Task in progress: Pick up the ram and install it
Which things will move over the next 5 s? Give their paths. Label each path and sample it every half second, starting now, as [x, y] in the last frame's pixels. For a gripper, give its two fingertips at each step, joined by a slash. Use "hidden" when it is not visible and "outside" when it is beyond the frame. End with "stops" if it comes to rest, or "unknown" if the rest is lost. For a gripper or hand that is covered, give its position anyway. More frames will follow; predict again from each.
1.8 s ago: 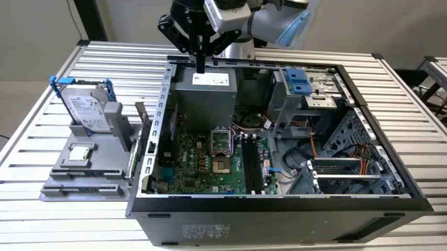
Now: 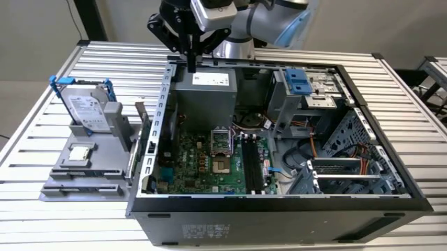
gripper: [193, 70]/[193, 70] [191, 70]/[191, 70] [188, 69]/[188, 69] [184, 69]/[184, 69] [181, 69]/[181, 69] [178, 68]/[178, 68] [174, 67]/[174, 67] [168, 66]/[168, 66] [161, 66]/[161, 66] [154, 66]/[154, 66] [145, 65]/[145, 65]

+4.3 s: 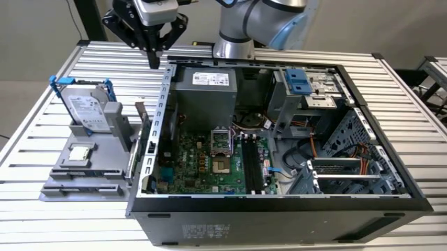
gripper: [157, 66]/[157, 66] [148, 66]/[148, 66] [139, 65]/[139, 65] [130, 65]/[130, 65] [122, 65]/[122, 65] [114, 64]/[114, 64] [106, 64]/[106, 64] [98, 64]/[98, 64] [90, 63]/[90, 63] [82, 63]/[82, 63] [74, 62]/[74, 62]

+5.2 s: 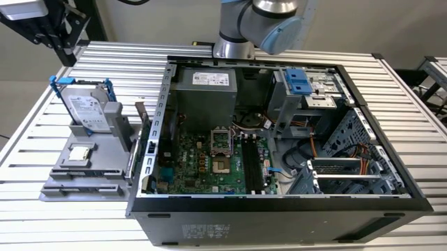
gripper: [71, 62]/[71, 62] [64, 62]/[64, 62] [60, 62]/[60, 62] [59, 62]/[59, 62] [59, 63]/[59, 63] [57, 65]/[57, 65] [55, 68]/[55, 68] [53, 72]/[53, 72] [50, 75]/[50, 75] [50, 76]/[50, 76] [47, 80]/[47, 80]

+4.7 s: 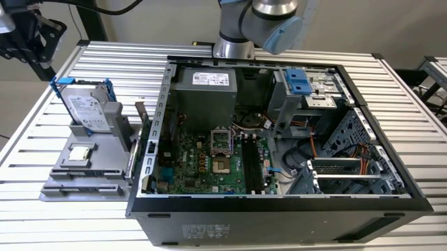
gripper: [49, 77]/[49, 77] [46, 82]/[46, 82] [43, 86]/[43, 86] [40, 90]/[40, 90] [38, 94]/[38, 94] [35, 97]/[35, 97] [33, 101]/[33, 101] [30, 105]/[30, 105] [28, 108]/[28, 108] stops

